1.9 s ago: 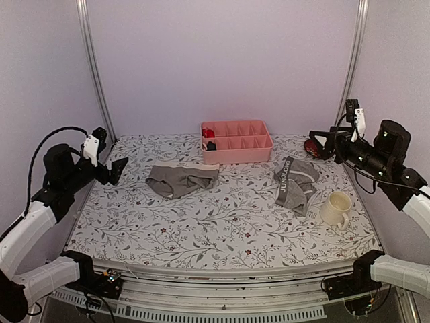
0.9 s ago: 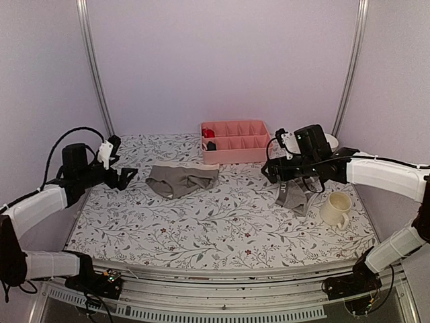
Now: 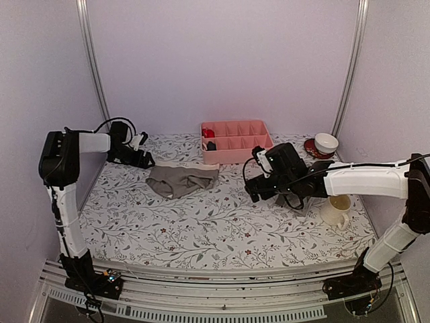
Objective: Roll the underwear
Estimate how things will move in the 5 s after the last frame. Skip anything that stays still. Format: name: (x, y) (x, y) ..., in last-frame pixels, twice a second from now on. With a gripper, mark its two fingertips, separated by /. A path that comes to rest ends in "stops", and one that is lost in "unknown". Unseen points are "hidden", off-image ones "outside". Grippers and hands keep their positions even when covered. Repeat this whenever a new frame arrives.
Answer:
grey underwear with cream waistband: (182, 178) (182, 178) (183, 178) (185, 177) (187, 187) (188, 202) (189, 215) (188, 215) (189, 215) stops
robot's left gripper: (140, 162)/(154, 164) (147, 166)/(159, 168) (158, 169)/(162, 170) (165, 162)/(165, 163) (180, 186)/(180, 186) (186, 208)/(186, 208) (187, 211)/(187, 211) (187, 208)/(187, 215) (186, 196)/(183, 228) (179, 207)/(179, 228) (176, 211)/(176, 211)
robot's right gripper: (245, 189)/(268, 178) (244, 190)/(268, 178) (244, 190)/(268, 177) (241, 191)/(264, 177) (237, 217)/(247, 186) (213, 235)/(219, 204) (192, 219)/(197, 200) (195, 214)/(195, 214) (200, 210)/(200, 209) (202, 208)/(202, 207) (201, 211)/(201, 211)

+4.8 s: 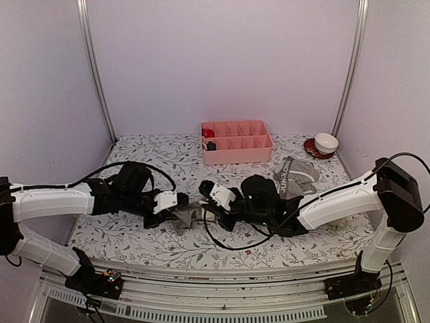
grey underwear with cream waistband: (191, 215) (192, 216) (192, 217) (193, 217) (193, 217) (192, 216) (183, 199) (174, 222) (190, 211) (201, 201) (212, 201)
robot's left gripper: (177, 214)/(177, 218) (172, 199)/(172, 202) (173, 207)/(171, 237) (174, 203)/(175, 223) (177, 216)/(177, 224) (179, 218)/(179, 219) (163, 179)/(163, 180) (133, 167)/(133, 168) (166, 186)/(166, 187) (178, 167)/(178, 167) (173, 157)/(180, 182)
robot's right gripper: (202, 207)/(203, 206) (200, 213)/(200, 212) (200, 207)/(200, 207) (202, 208)/(202, 207) (202, 208)/(202, 207) (202, 207)/(202, 206) (195, 199)/(195, 199) (193, 179)/(193, 179) (205, 177)/(205, 177) (214, 161)/(214, 161) (230, 163)/(230, 163)

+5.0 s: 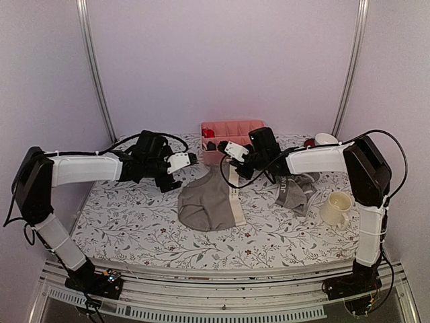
grey underwear with cream waistband: (212, 201) (213, 201) (214, 201) (211, 203) (207, 205) (204, 209) (203, 212) stops
robot's left gripper: (173, 157)/(180, 182) (173, 165)/(183, 184) (178, 175)/(187, 194) (173, 166)/(182, 188) (168, 164)/(178, 187) (162, 176)/(171, 198) (162, 174)/(171, 197) (169, 168)/(177, 190) (172, 167)/(182, 185) (172, 168)/(183, 185) (171, 170)/(183, 187)
robot's right gripper: (230, 163)/(230, 163) (236, 169)/(236, 169) (239, 169)/(239, 169) (241, 170)/(241, 170) (225, 178)/(225, 178) (221, 217)/(221, 217) (223, 229)/(225, 223) (229, 236)/(232, 223) (205, 224)/(209, 207) (192, 225)/(194, 211) (194, 225)/(195, 217)

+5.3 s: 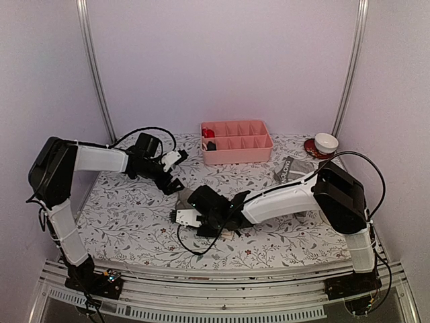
robot's left gripper: (171, 171)/(183, 188) (171, 170)/(182, 187) (171, 170)/(183, 187) (173, 177)/(184, 194) (170, 176)/(182, 193) (168, 172)/(180, 191) (177, 183)/(184, 205) (178, 188)/(185, 211) stops
robot's right gripper: (196, 223)/(196, 220) (194, 224)/(194, 223) (196, 221)/(196, 220) (197, 228)/(197, 227) (198, 233)/(198, 227) (217, 239)/(218, 223) (226, 240)/(228, 226) (226, 233)/(228, 224) (225, 236)/(227, 229) (227, 232)/(227, 232) (232, 234)/(232, 233)

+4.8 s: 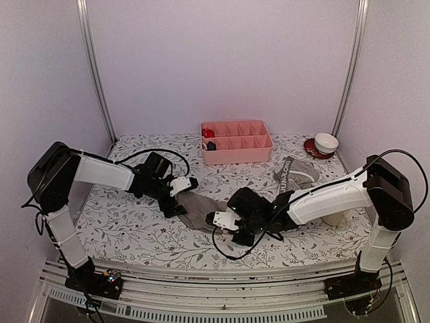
robot's left gripper: (178, 190)/(184, 212) (177, 190)/(184, 212) (177, 171)/(184, 187) (181, 190)/(186, 204) (174, 186)/(180, 201) (177, 166)/(182, 194) (203, 211)/(197, 237) (218, 215)/(212, 236) (223, 222)/(220, 232) (219, 229)/(219, 230) (213, 236)/(213, 236)
robot's right gripper: (230, 232)/(230, 232) (230, 241)/(232, 230) (227, 196)/(228, 195) (229, 209)/(229, 209) (232, 208)/(233, 208) (232, 208)/(233, 207) (233, 208)/(235, 207) (234, 208)/(235, 207) (234, 208)/(235, 207) (235, 207)/(236, 206) (238, 207)/(239, 206)

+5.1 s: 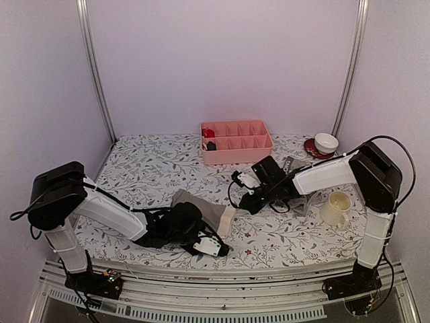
robot's left gripper: (213, 236)/(213, 237) (210, 229)/(210, 230) (210, 223)/(209, 224) stops
robot's right gripper: (240, 206)/(241, 205) (234, 227)/(241, 205) (231, 247)/(233, 220) (224, 242)/(226, 217) (218, 236)/(225, 210) (217, 233)/(221, 215) (213, 231)/(216, 218) (211, 228)/(214, 218) (212, 233)/(217, 215) (216, 233)/(221, 216) (215, 226)/(215, 225)

